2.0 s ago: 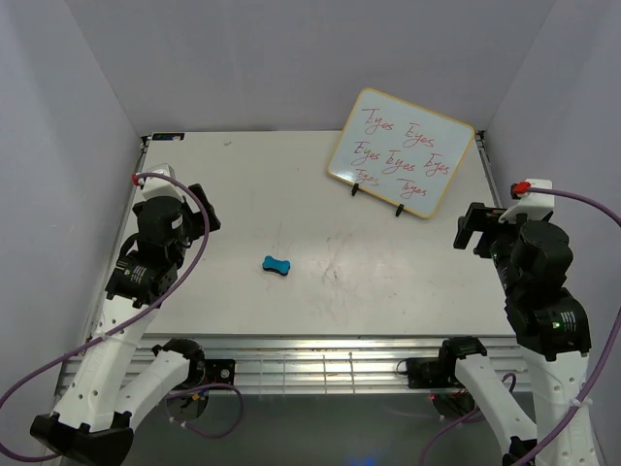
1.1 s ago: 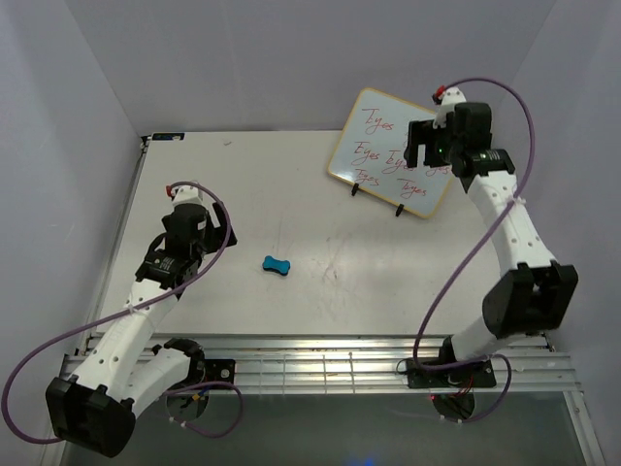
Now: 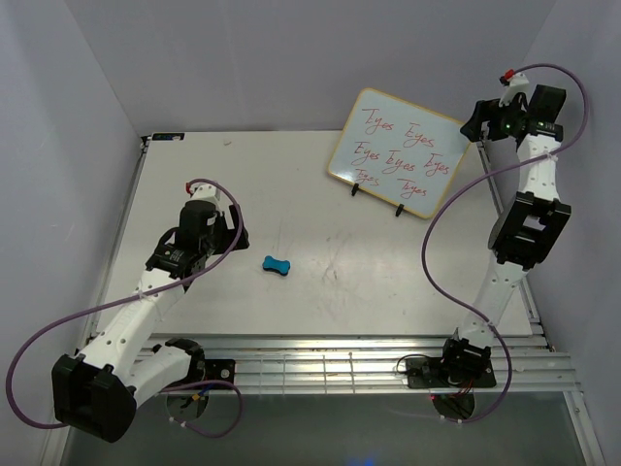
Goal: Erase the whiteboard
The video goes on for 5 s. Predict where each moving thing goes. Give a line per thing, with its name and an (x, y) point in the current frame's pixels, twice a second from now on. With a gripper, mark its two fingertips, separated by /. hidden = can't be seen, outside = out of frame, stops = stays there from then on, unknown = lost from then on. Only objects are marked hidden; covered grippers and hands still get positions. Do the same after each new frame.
yellow-framed whiteboard: (399, 151) (399, 151) (399, 151) (399, 152) (402, 151) (416, 144) (417, 128) (371, 145) (354, 208) (359, 213) (361, 217)
robot's left gripper: (214, 237)/(245, 233) (215, 237)/(246, 234) (216, 238)/(247, 235) (216, 238)/(248, 235) (217, 238)/(248, 234) (217, 236)/(248, 233) (216, 235)/(247, 232) (210, 235)/(242, 230) (209, 237)/(240, 230) (233, 256)/(261, 245) (242, 267)/(271, 257)
robot's right gripper: (461, 129)/(487, 124) (446, 140)/(464, 138) (442, 138)/(452, 137) (443, 139)/(444, 139) (444, 137)/(445, 137) (455, 119)/(456, 119) (460, 101)/(460, 101) (412, 113)/(413, 113) (389, 216)/(389, 216) (394, 227)/(394, 227) (395, 233)/(395, 232)

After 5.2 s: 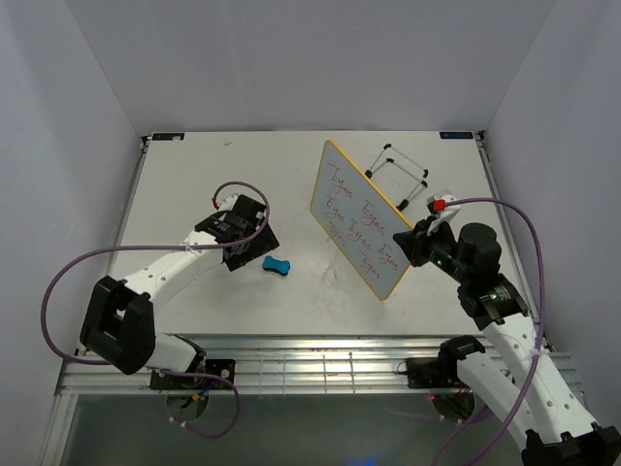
yellow-framed whiteboard: (361, 218) (362, 221) (363, 222) (363, 222) (363, 222) (362, 223) (360, 226) (357, 233) stops
blue bone-shaped eraser: (277, 265) (277, 265) (277, 265) (277, 265) (276, 263) (285, 247) (329, 194) (326, 180) (322, 184) (318, 177) (320, 175)
robot's left gripper: (244, 262)/(272, 248) (256, 274)/(276, 251) (265, 272)/(277, 257) (267, 274)/(279, 258) (271, 270)/(278, 262) (275, 250)/(281, 243) (330, 192)/(337, 194) (320, 174)/(328, 178) (325, 184)/(331, 188) (334, 186)/(340, 190) (317, 170)/(322, 172)
robot's right gripper: (395, 235)/(395, 235) (397, 239)/(397, 239) (396, 241)/(397, 240) (396, 241)/(397, 240) (395, 241)/(396, 241) (395, 241)/(396, 241) (393, 244)/(394, 244) (393, 250)/(394, 249) stops

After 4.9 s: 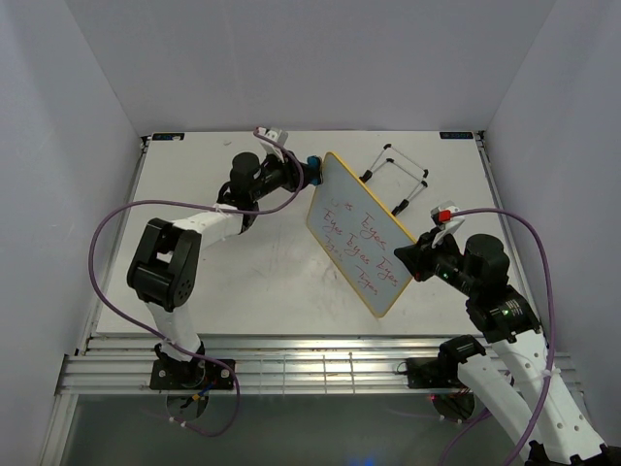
blue bone-shaped eraser: (314, 171) (360, 205) (332, 199) (349, 202) (376, 213) (361, 220) (367, 229) (379, 241) (329, 214) (314, 212) (346, 238)
robot's left gripper: (315, 169)/(320, 172) (358, 202)/(363, 208) (331, 196)/(336, 200) (331, 193)/(336, 197) (391, 223)/(396, 231) (361, 218)/(368, 223) (345, 216)/(353, 221) (383, 243)/(390, 249) (322, 206)/(329, 209) (310, 205)/(317, 208) (357, 242)/(363, 247)

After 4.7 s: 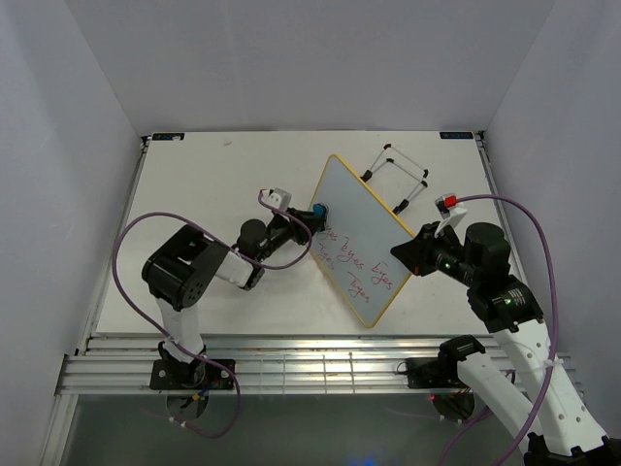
yellow-framed whiteboard: (357, 240) (360, 231) (358, 233) (356, 235) (349, 236) (350, 234) (352, 234) (350, 236) (356, 229) (362, 224) (348, 210)
blue bone-shaped eraser: (319, 217) (370, 257) (346, 243) (321, 229) (359, 272) (334, 252) (363, 243) (382, 259) (364, 256) (386, 264) (392, 288)
robot's left gripper: (320, 215)/(325, 218) (367, 252)/(373, 259) (310, 215)/(316, 218) (320, 226)/(326, 230) (375, 277)/(380, 284) (320, 241)/(326, 245) (355, 239)/(362, 245) (386, 253)/(392, 260) (360, 252)/(367, 257) (370, 252)/(377, 258) (403, 295)/(408, 304)
robot's right gripper: (391, 248)/(392, 248) (392, 242)/(393, 241) (387, 241)/(388, 240) (387, 244)/(389, 243) (386, 243)/(388, 242) (383, 239)/(385, 239) (387, 239)/(388, 239) (388, 240)/(388, 240) (392, 236)/(392, 236) (396, 231)/(397, 231) (384, 231)/(385, 231)

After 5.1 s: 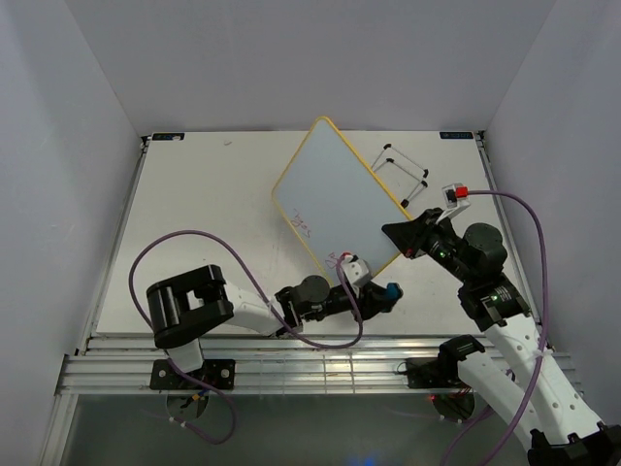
yellow-framed whiteboard: (342, 205) (348, 218) (349, 230) (349, 240) (354, 234) (356, 228) (352, 232) (351, 236) (353, 235) (355, 225) (353, 230)
blue bone-shaped eraser: (392, 296) (376, 301) (340, 287) (300, 233) (314, 239) (330, 259) (319, 256) (303, 240) (313, 242) (351, 267) (310, 248)
robot's left gripper: (389, 290)/(393, 298) (373, 297)/(377, 305) (339, 278)/(344, 284) (297, 228)/(303, 228) (306, 230)/(311, 230) (335, 261)/(340, 262) (304, 244)/(310, 244) (301, 237)/(306, 237) (314, 238)/(319, 239) (353, 266)/(359, 269) (305, 246)/(312, 245)
robot's right gripper: (383, 226)/(384, 225) (386, 234)/(386, 234) (385, 244)/(385, 244) (384, 250)/(385, 250) (386, 247)/(387, 247) (388, 240)/(389, 240) (383, 243)/(384, 243) (385, 246)/(386, 246) (386, 246)/(387, 246) (386, 238)/(388, 238) (385, 241)/(387, 241)

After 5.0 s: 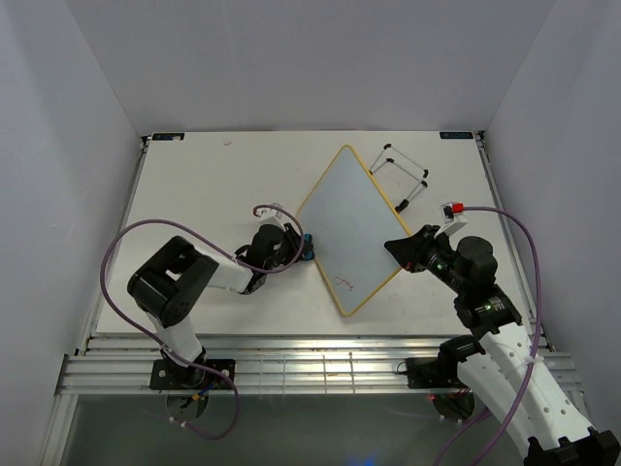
yellow-framed whiteboard: (353, 230) (355, 229) (359, 224) (357, 217) (353, 217) (351, 221) (348, 227) (344, 227) (342, 227) (341, 237) (336, 246)
blue bone-shaped eraser: (307, 247) (306, 238) (326, 255) (345, 275) (351, 274) (333, 259) (336, 267) (342, 276) (316, 261) (292, 240) (262, 247)
robot's left gripper: (303, 246)/(310, 244) (298, 230)/(304, 228) (313, 241)/(320, 239) (350, 281)/(357, 283) (356, 280)/(363, 284) (322, 248)/(329, 250) (333, 263)/(339, 266) (346, 273)/(352, 277) (322, 263)/(329, 266) (304, 239)/(311, 240) (257, 245)/(264, 243)
robot's right gripper: (385, 241)/(387, 241) (385, 242)/(387, 242) (386, 240)/(388, 239) (387, 231)/(389, 231) (384, 230)/(387, 231) (384, 231)/(386, 231) (381, 233)/(384, 233) (379, 229)/(382, 229) (379, 224)/(382, 225) (377, 231)/(380, 230) (379, 237)/(379, 236)

